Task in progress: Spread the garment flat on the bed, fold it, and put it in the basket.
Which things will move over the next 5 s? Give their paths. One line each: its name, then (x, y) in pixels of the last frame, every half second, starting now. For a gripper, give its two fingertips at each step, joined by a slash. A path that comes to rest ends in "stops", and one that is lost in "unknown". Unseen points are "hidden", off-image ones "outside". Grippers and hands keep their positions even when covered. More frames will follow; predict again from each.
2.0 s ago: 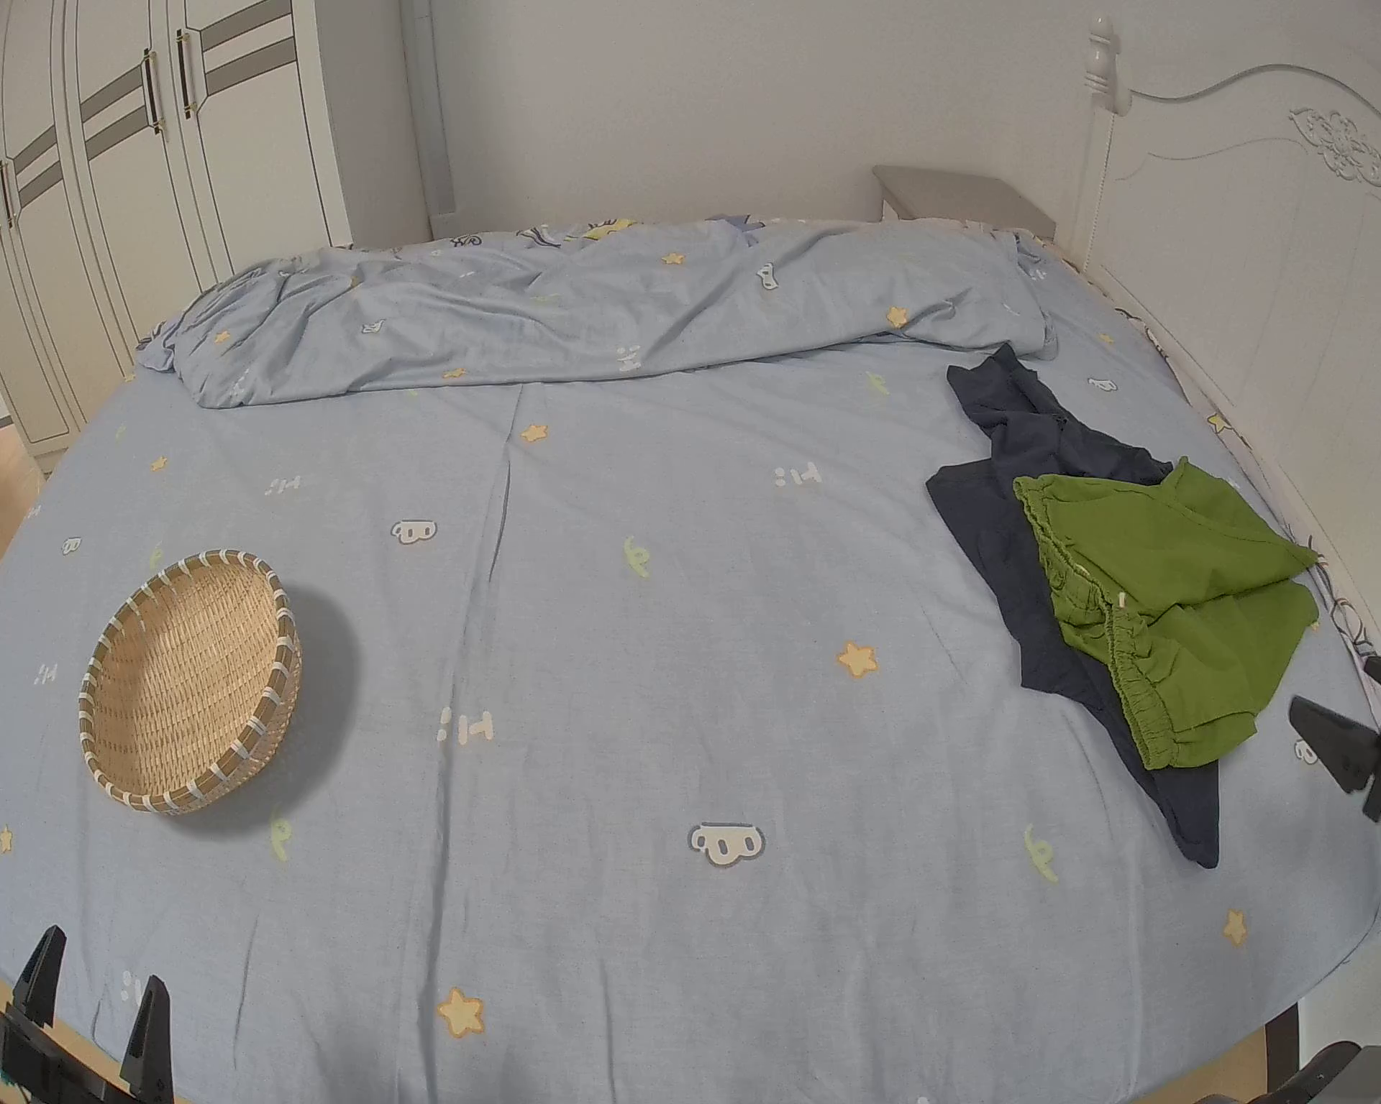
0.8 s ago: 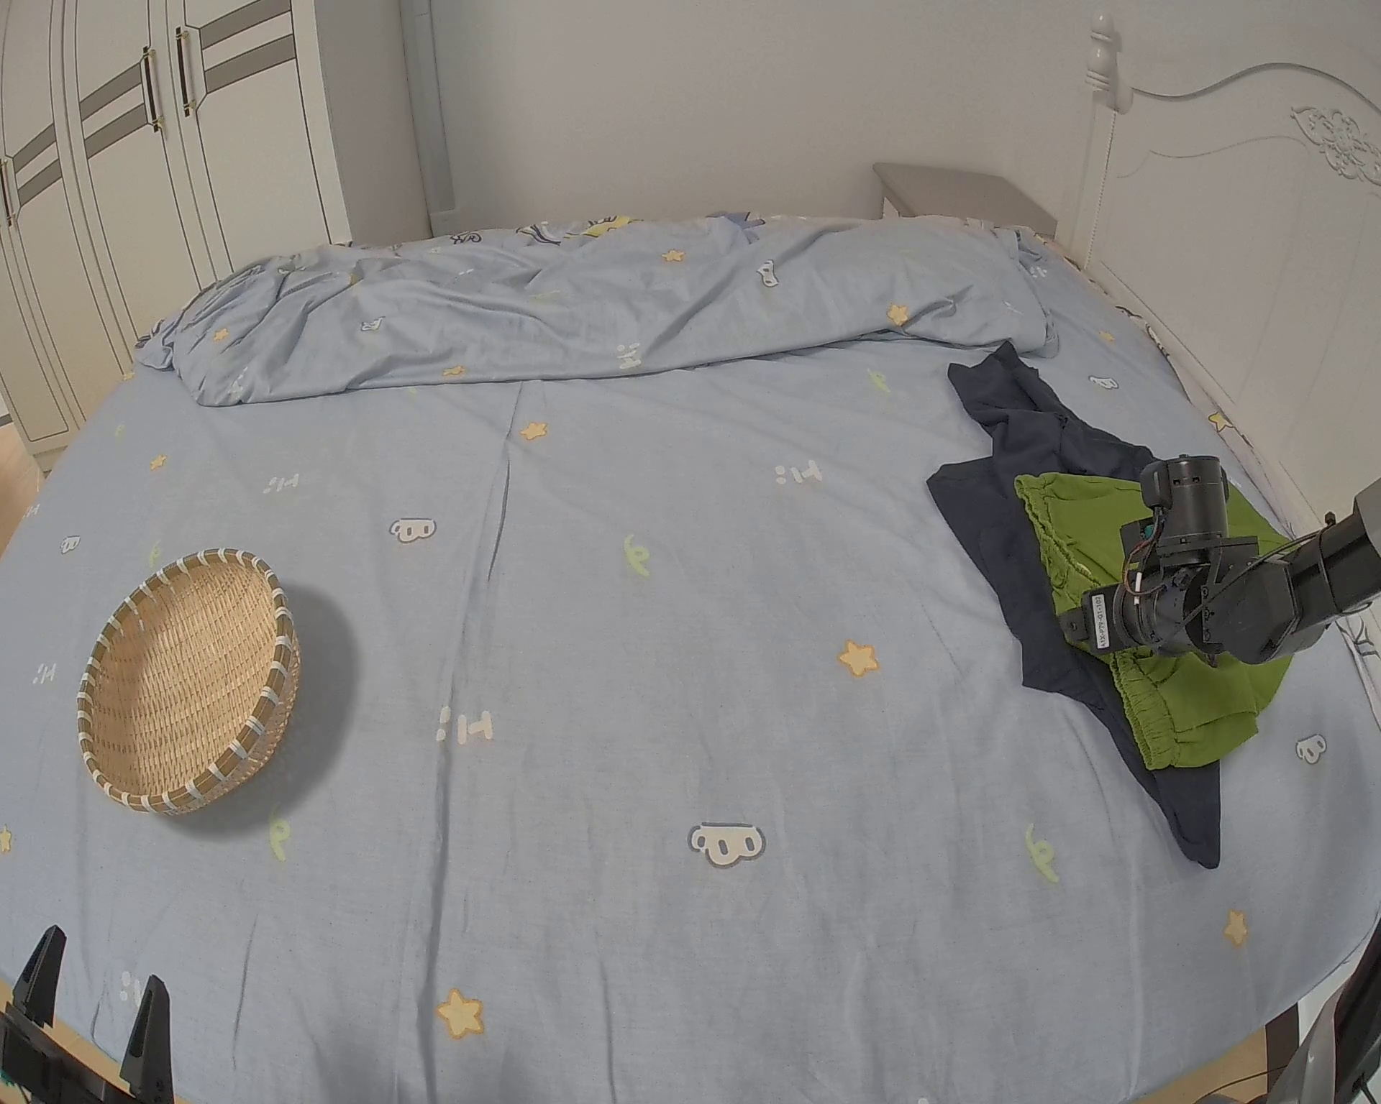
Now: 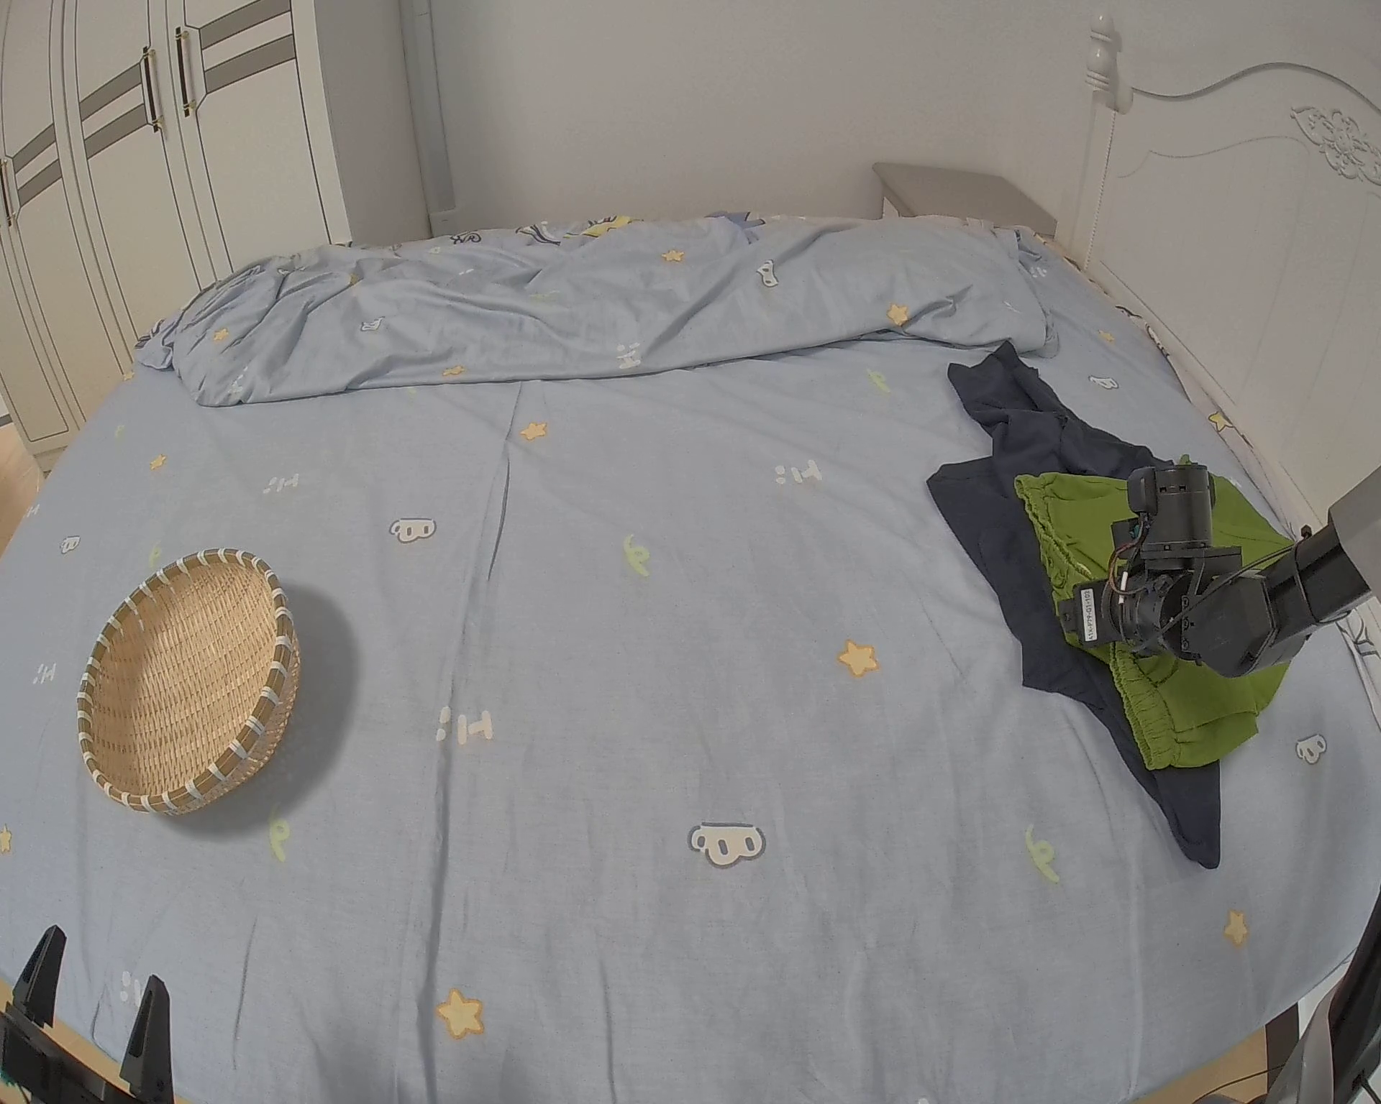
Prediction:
green shorts: (1172, 599) (1172, 599) (1165, 621) (996, 639) (879, 706) (831, 755) stops
robot's left gripper: (62, 926)/(160, 977) (62, 926)/(160, 977) (62, 926)/(160, 978) (62, 926)/(160, 978) (62, 926)/(160, 978) (62, 926)/(160, 978) (62, 926)/(161, 978) (28, 897)/(108, 948) (77, 809)/(111, 883) (389, 885)/(465, 935) (519, 993)/(608, 1047)
robot's right gripper: (1066, 604)/(1148, 585) (1102, 599)/(1112, 597) (1051, 613)/(1061, 610) (783, 497)/(800, 496) (685, 553)/(703, 551) (584, 634)/(731, 610) (773, 636)/(903, 625) (1009, 644)/(1099, 659) (1041, 641)/(1128, 655) (1052, 648)/(1138, 662) (1054, 659)/(1139, 670)

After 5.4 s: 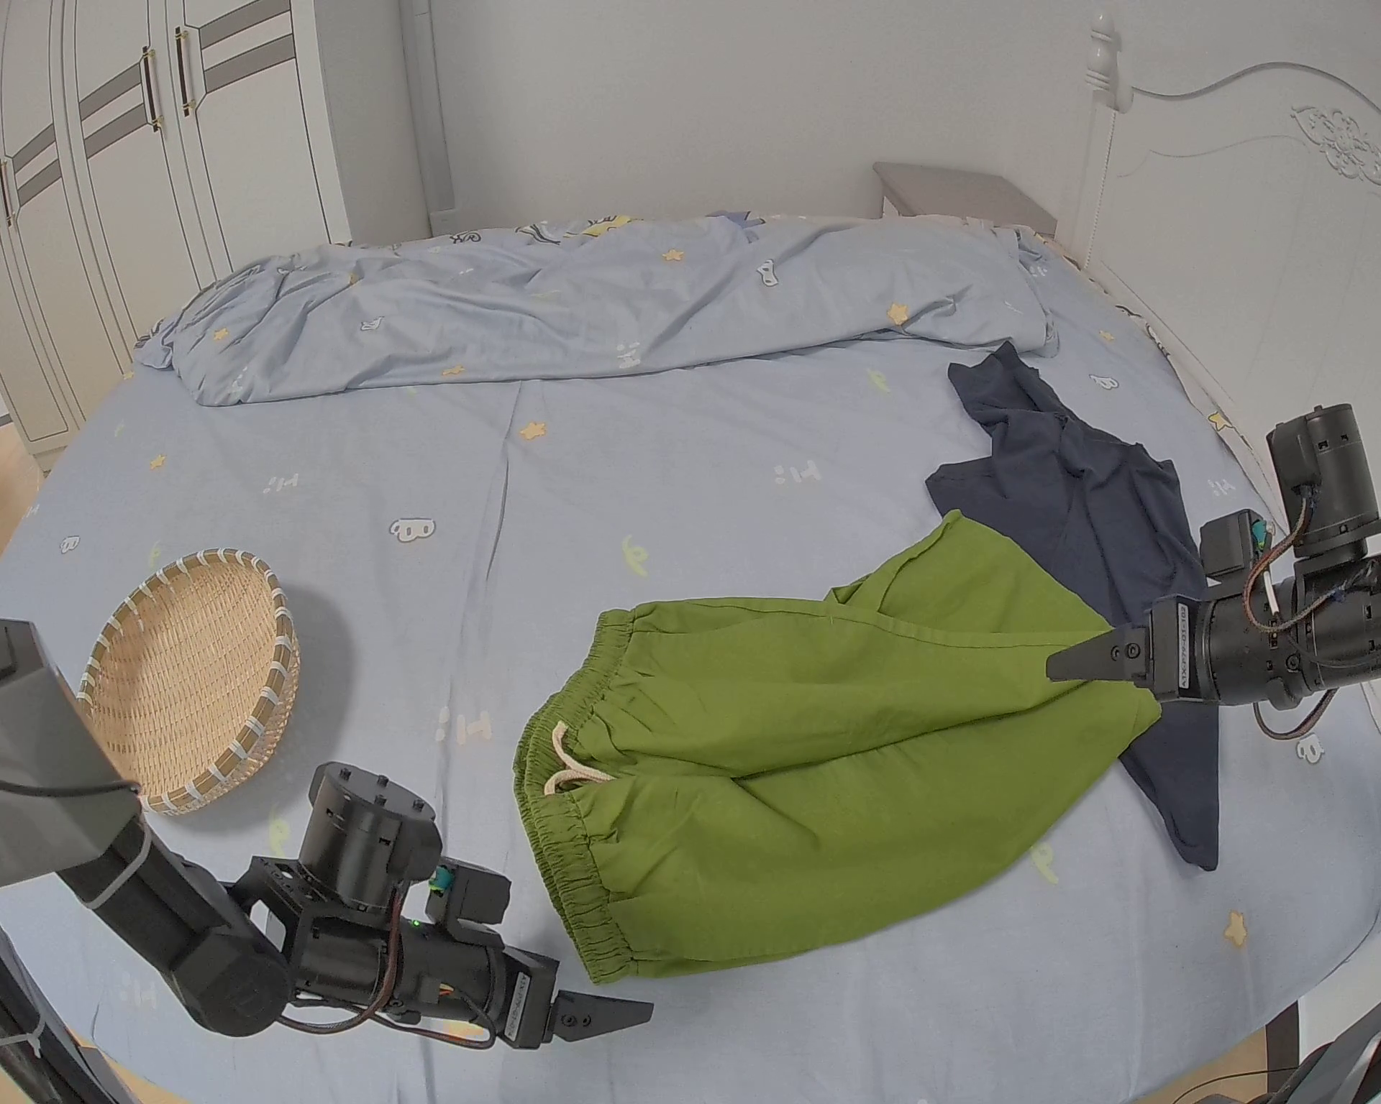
green shorts: (831, 755) (831, 755) (831, 757) (777, 776) (729, 791) (725, 789) (725, 789) (725, 789) (724, 795) (718, 818) (698, 876)
robot's left gripper: (555, 960)/(645, 1008) (586, 922)/(676, 962) (623, 958)/(631, 962) (495, 962)/(504, 964) (404, 952)/(411, 952) (404, 930)/(412, 929) (405, 928)/(413, 928) (405, 928)/(413, 927) (391, 925)/(398, 925) (370, 947)/(377, 947) (327, 998)/(335, 999)
robot's right gripper: (1051, 669)/(1137, 678) (1047, 682)/(1133, 690) (1048, 683)/(1134, 692) (1048, 680)/(1133, 691) (1071, 749)/(1141, 764) (1053, 854)/(1105, 859) (1018, 859)/(1066, 862) (1019, 856)/(1057, 856) (1055, 848)/(1058, 848) (1052, 909)/(1056, 908) (1058, 968)/(1062, 966)

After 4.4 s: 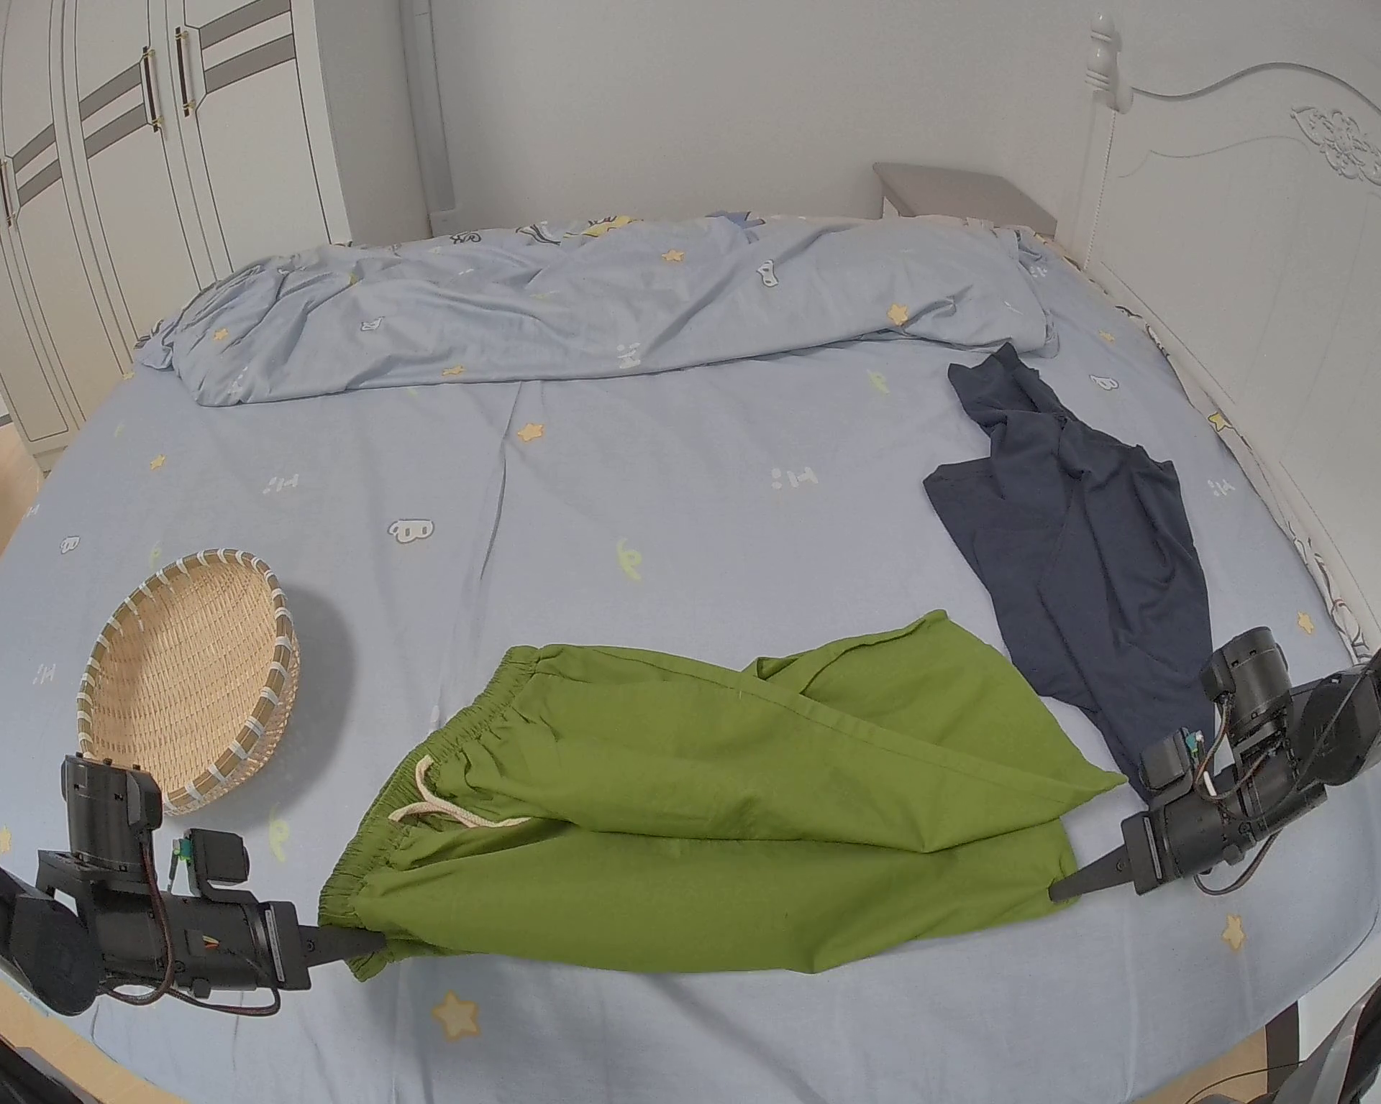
green shorts: (723, 804) (699, 873) (695, 888) (693, 895) stops
robot's left gripper: (373, 937)/(381, 936) (334, 999)/(342, 1001) (325, 1003)/(333, 1004) (330, 1007)/(338, 1008) (325, 1013)/(354, 1017) (288, 992)/(353, 999) (226, 800)/(280, 778) (360, 630)/(423, 592) (467, 705)/(537, 687) (489, 720)/(561, 703) (517, 719)/(524, 717)
robot's right gripper: (1054, 893)/(1057, 892) (1054, 959)/(1058, 957) (1063, 995)/(1067, 992) (1062, 1028)/(1066, 1026) (1038, 1049)/(1075, 1024) (1027, 1047)/(1087, 1004) (1071, 901)/(1130, 870) (1094, 730)/(1152, 723) (1101, 727)/(1159, 725) (1099, 736)/(1157, 733) (1097, 739)/(1156, 736)

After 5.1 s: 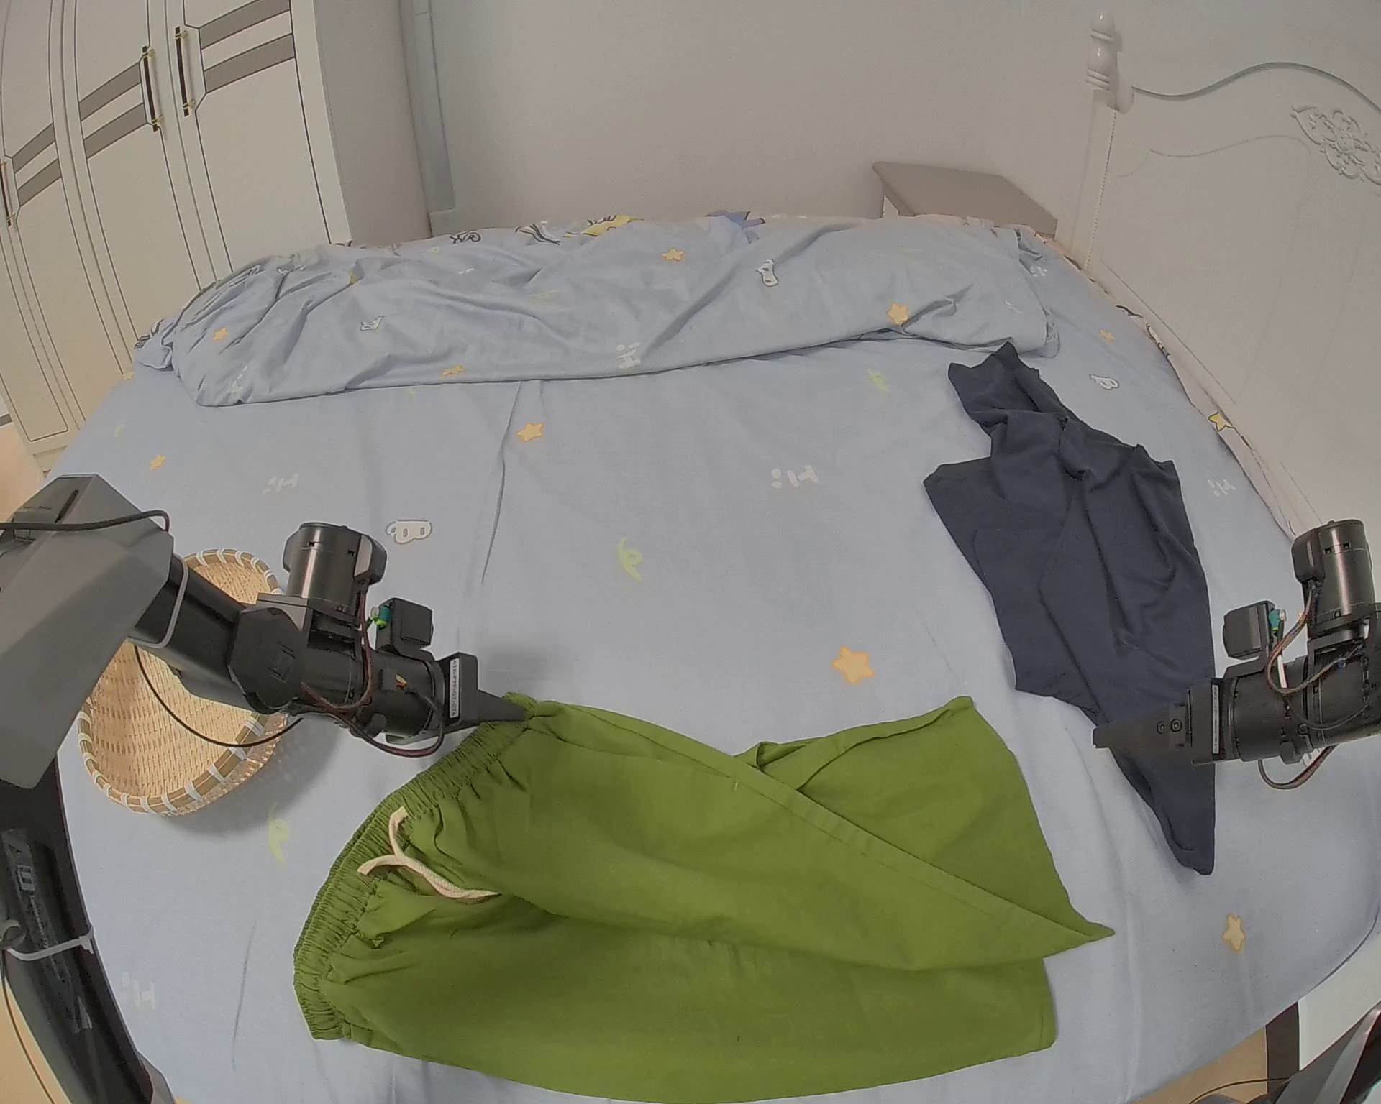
green shorts: (690, 906) (680, 886) (675, 882) (675, 880) (673, 878) (667, 871) (668, 838) (668, 805) (669, 786) stops
robot's left gripper: (511, 712)/(518, 710) (454, 663)/(461, 660) (444, 657)/(451, 654) (443, 654)/(450, 652) (438, 651)/(445, 649) (429, 646)/(435, 643) (373, 615)/(380, 612) (342, 585)/(348, 582) (336, 575)/(342, 572) (330, 572)/(336, 569) (323, 573)/(329, 570)
robot's right gripper: (1097, 738)/(1156, 736) (1078, 769)/(1137, 772) (1048, 821)/(1108, 821) (1018, 828)/(1080, 824) (1054, 826)/(1059, 826) (1043, 769)/(1048, 769) (980, 570)/(987, 569) (957, 464)/(964, 464) (923, 460)/(930, 459) (906, 467)/(913, 467) (894, 477)/(901, 476)

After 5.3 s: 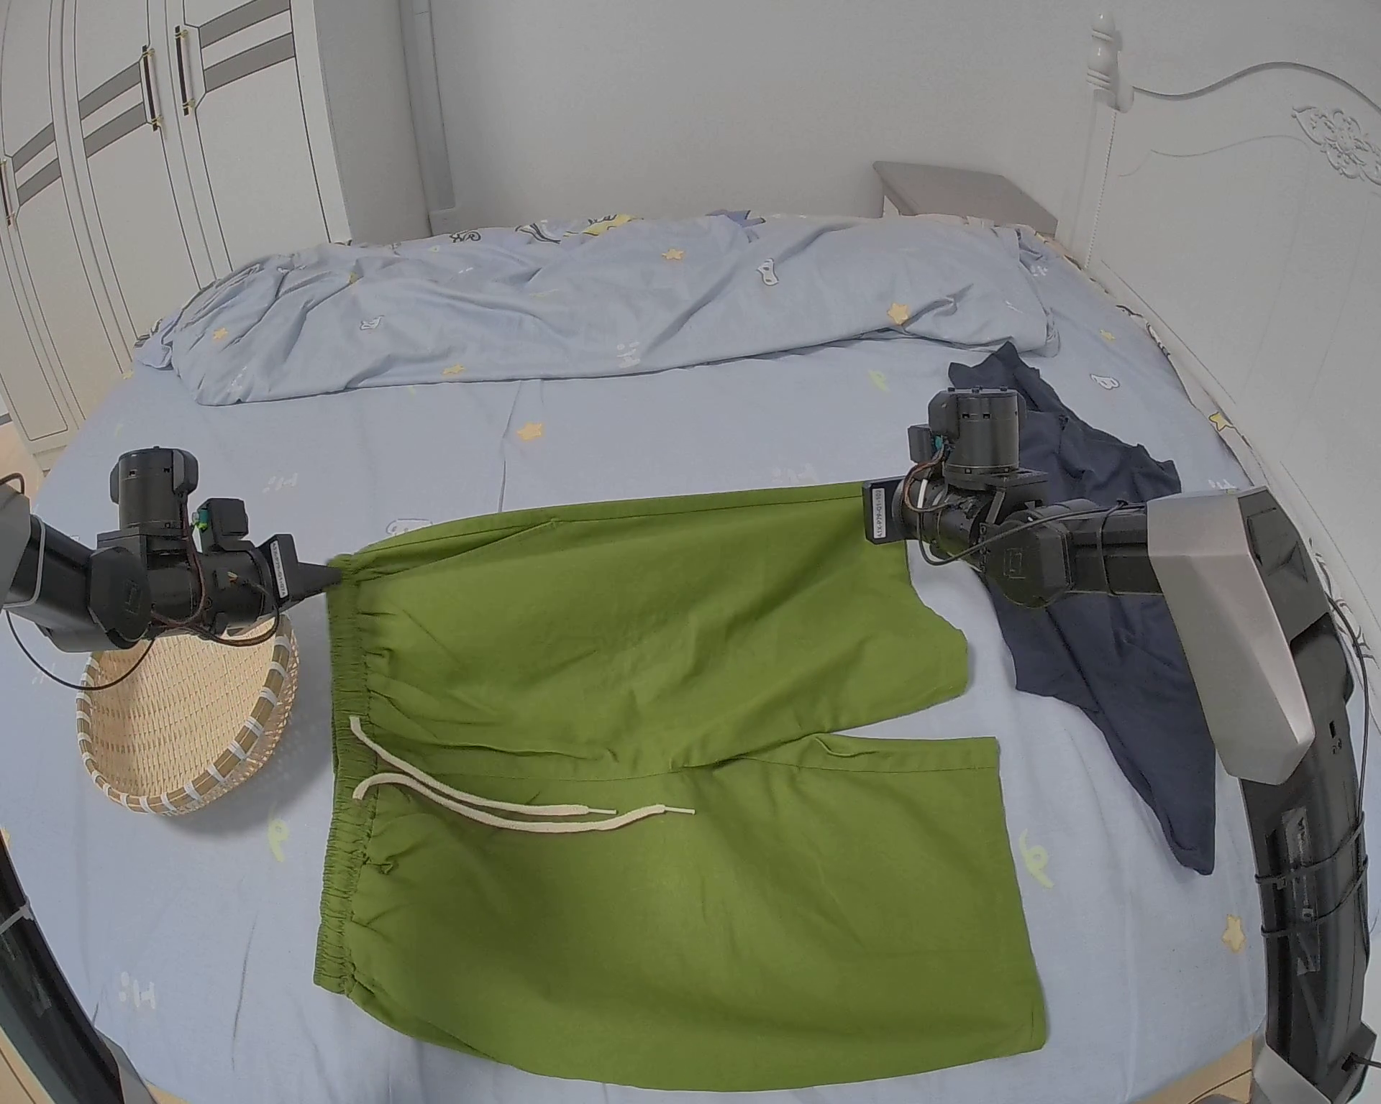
robot's left gripper: (325, 579)/(335, 574) (315, 576)/(380, 547) (319, 562)/(385, 521) (312, 712)/(367, 665) (336, 971)/(385, 945) (347, 1009)/(400, 991) (333, 970)/(384, 949) (343, 966)/(377, 953) (335, 968)/(341, 967) stops
robot's right gripper: (892, 488)/(900, 486) (845, 497)/(934, 485) (877, 457)/(967, 460) (944, 567)/(1031, 579) (1017, 736)/(1093, 749) (1029, 749)/(1103, 760) (1027, 760)/(1101, 769) (1026, 763)/(1100, 771) (1026, 797)/(1101, 801) (989, 1010)/(1061, 985) (951, 1073)/(1024, 1038)

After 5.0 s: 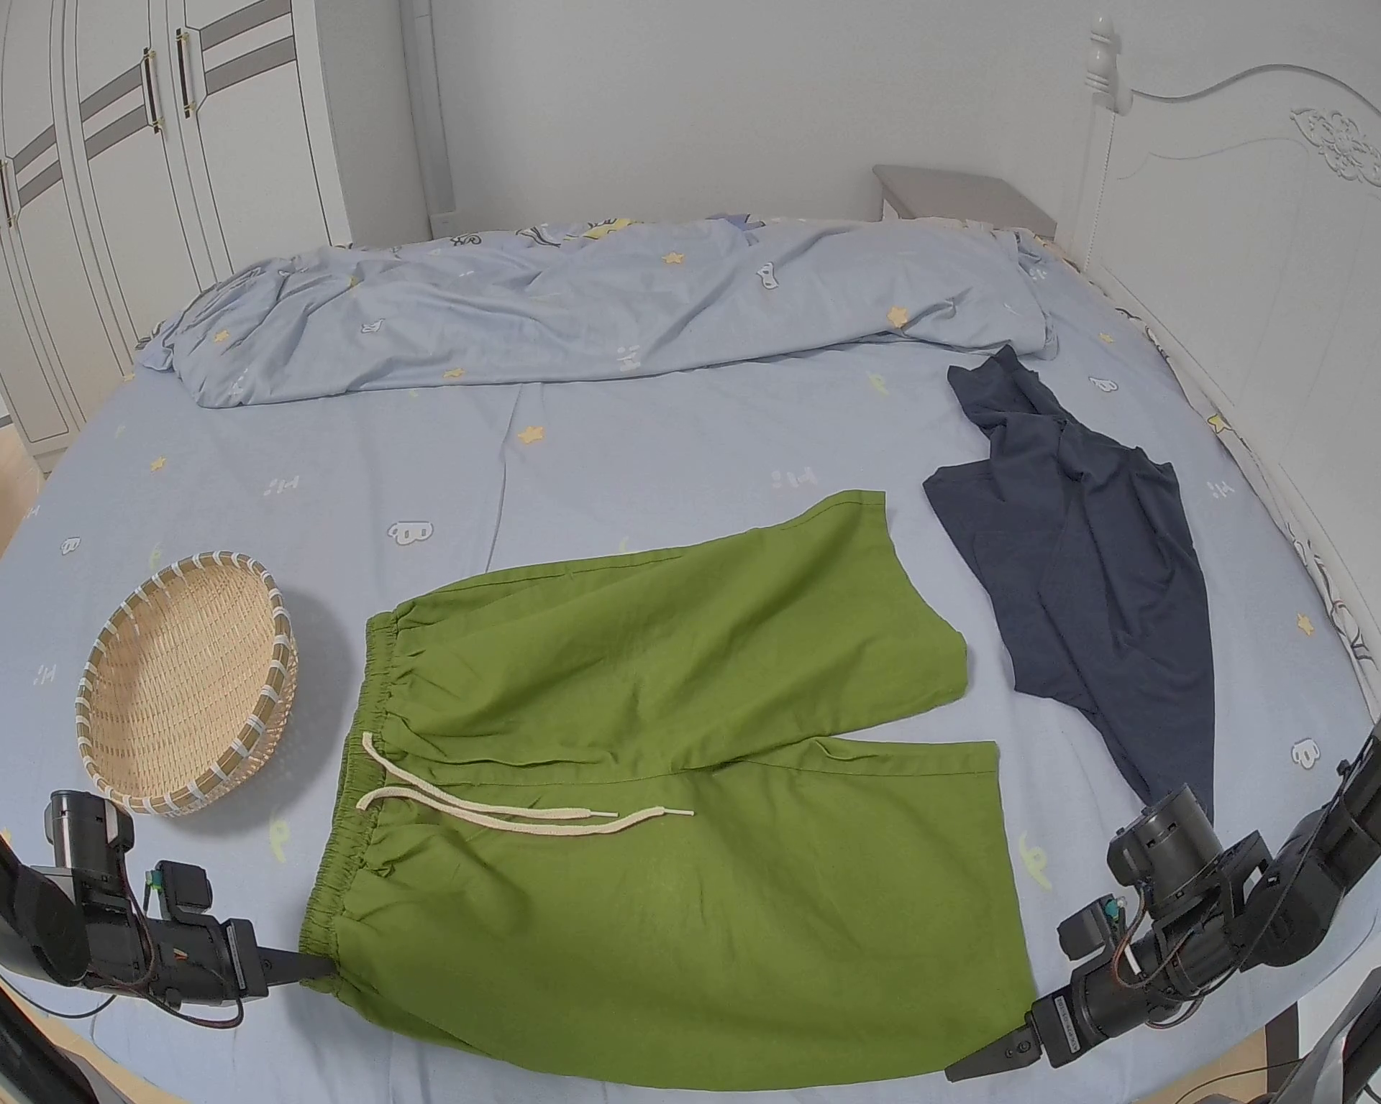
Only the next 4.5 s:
green shorts: (667, 804) (668, 805) (669, 806) (674, 815) (669, 764) (666, 693) (665, 636) (667, 612) (667, 623) (665, 634)
robot's left gripper: (326, 965)/(331, 963) (327, 965)/(332, 963) (321, 961)/(326, 960) (313, 973)/(318, 973) (287, 914)/(292, 913) (277, 736)/(282, 731) (295, 608)/(300, 600) (334, 574)/(339, 567) (337, 590)/(343, 583) (349, 601)/(354, 595)
robot's right gripper: (951, 1073)/(1024, 1038) (968, 1062)/(1017, 1041) (1012, 1064)/(1018, 1061) (1025, 1100)/(1031, 1095) (1019, 957)/(1026, 952) (1008, 602)/(1017, 602) (967, 481)/(975, 483) (948, 446)/(956, 448) (930, 475)/(939, 476) (915, 512)/(923, 514)

